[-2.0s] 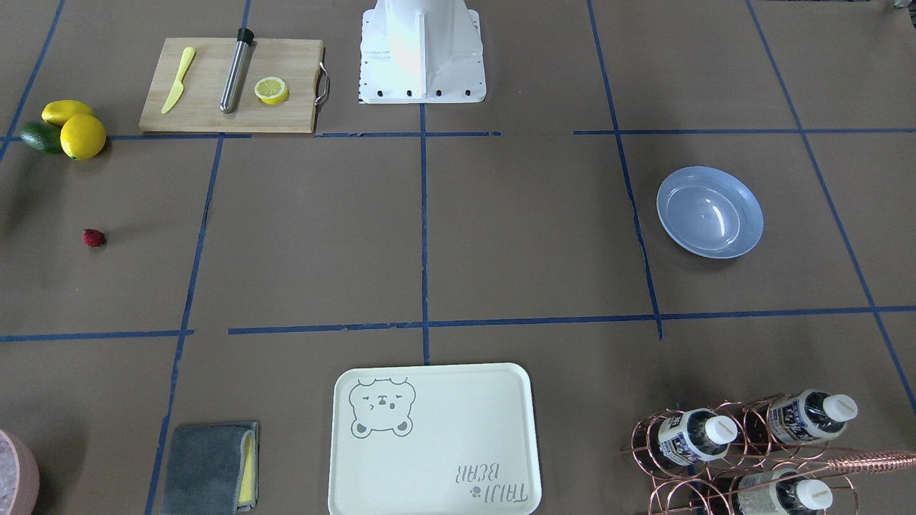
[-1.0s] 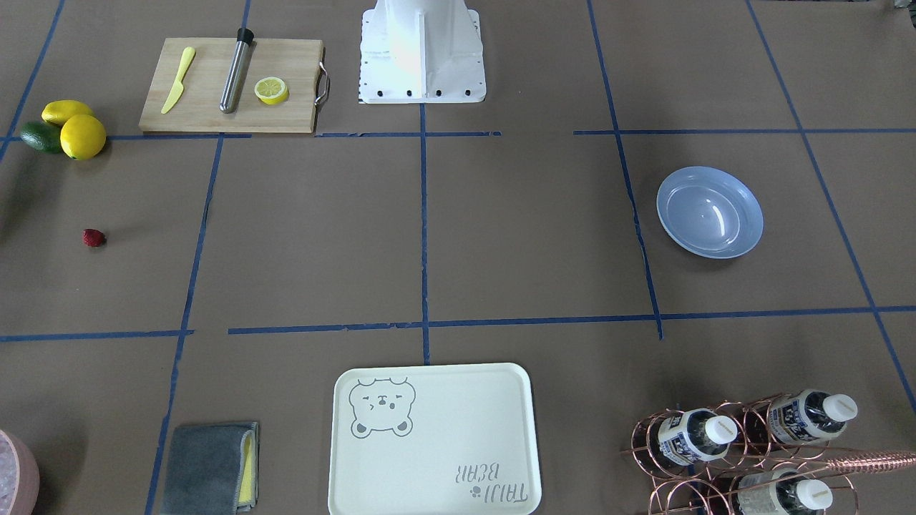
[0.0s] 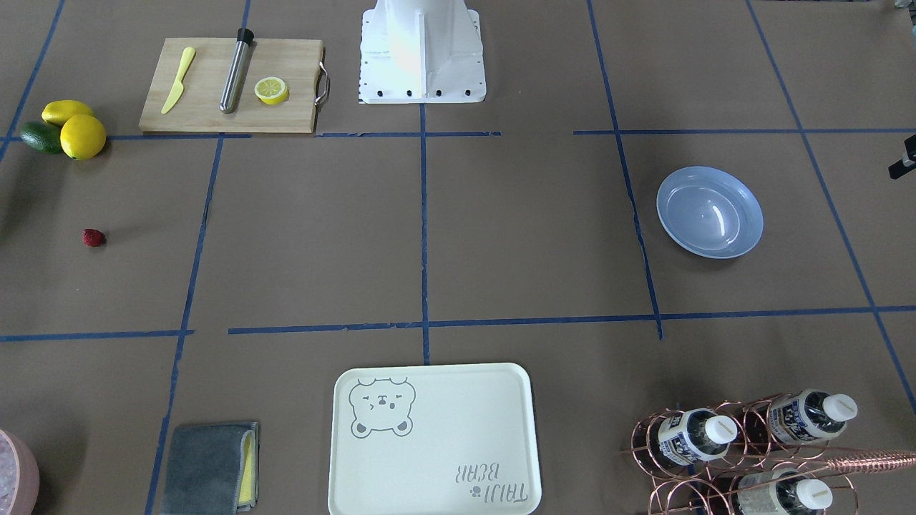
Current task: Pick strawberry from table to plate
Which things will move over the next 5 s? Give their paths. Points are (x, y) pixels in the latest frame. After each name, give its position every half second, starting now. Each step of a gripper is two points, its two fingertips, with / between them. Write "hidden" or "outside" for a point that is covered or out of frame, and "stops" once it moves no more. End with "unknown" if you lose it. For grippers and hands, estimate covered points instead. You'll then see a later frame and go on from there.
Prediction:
blue plate: (710, 212) (710, 212) (710, 212) (710, 212) (710, 212) (701, 215) (668, 223) (564, 213) (459, 203) (424, 217) (421, 220)
robot's left gripper: outside/(896, 173) (863, 221)/(818, 198) (810, 238)/(768, 218) (779, 239)/(740, 221) (769, 239)/(738, 224) (749, 233)/(745, 231) (722, 229)/(719, 228) (623, 225)/(621, 224) (491, 213)/(489, 213) (469, 223)/(466, 222) (471, 227)/(469, 226)

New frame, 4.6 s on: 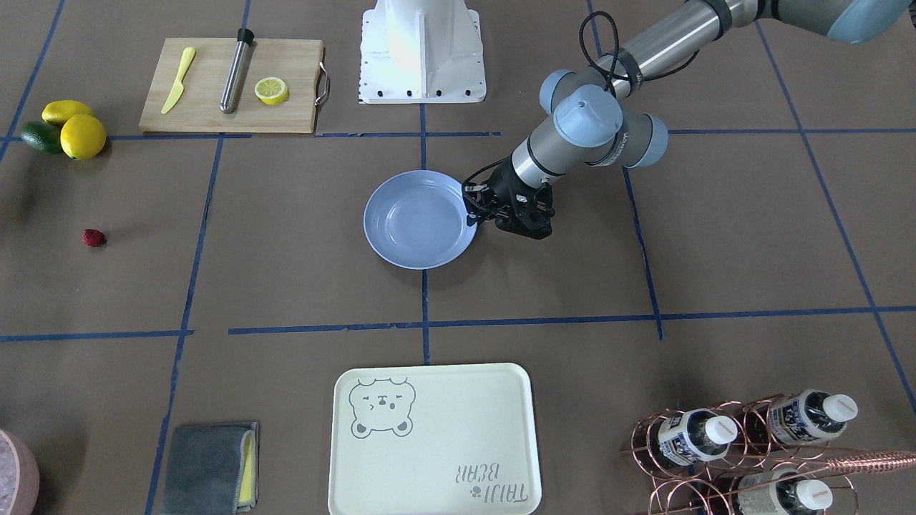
robot's left gripper: (469, 224)/(467, 223) (471, 227)/(469, 226) (472, 226)/(469, 226) (477, 230)/(464, 226) (492, 230)/(453, 218) (488, 225)/(448, 213) (486, 221)/(445, 209) stops
robot's right gripper: outside outside outside outside (11, 224)/outside (74, 225)/(18, 234) (114, 225)/(62, 232) (117, 237)/(68, 243) (113, 243)/(73, 248) (105, 243)/(84, 246) (113, 237)/(95, 240)

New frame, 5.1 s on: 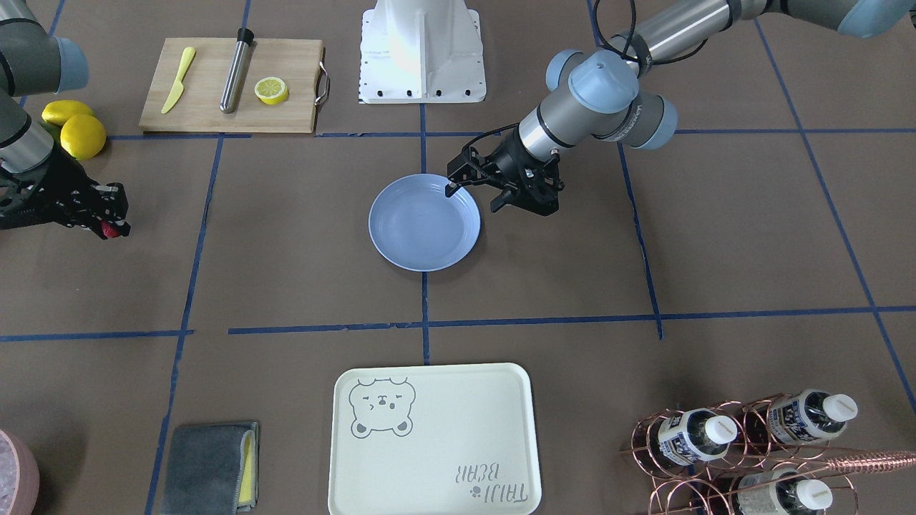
small red strawberry: (110, 227) (239, 209) (368, 190) (398, 205) (420, 217) (422, 220) (417, 219) stops
robot's left gripper: (487, 211)/(445, 196) (532, 192)/(491, 174) (562, 188)/(522, 172) (571, 190)/(531, 174) (571, 191)/(531, 175) (572, 192)/(531, 176) (572, 193)/(531, 177) (573, 192)/(533, 177) (612, 198)/(572, 184) (719, 206)/(673, 190) (848, 204)/(793, 184)
robot's right gripper: (125, 234)/(107, 237) (239, 225)/(223, 226) (375, 199)/(359, 198) (423, 210)/(407, 209) (431, 226)/(415, 223) (430, 228)/(414, 225) (436, 230)/(405, 225) (446, 222)/(400, 215) (370, 199)/(321, 194) (222, 203)/(166, 202) (38, 205)/outside

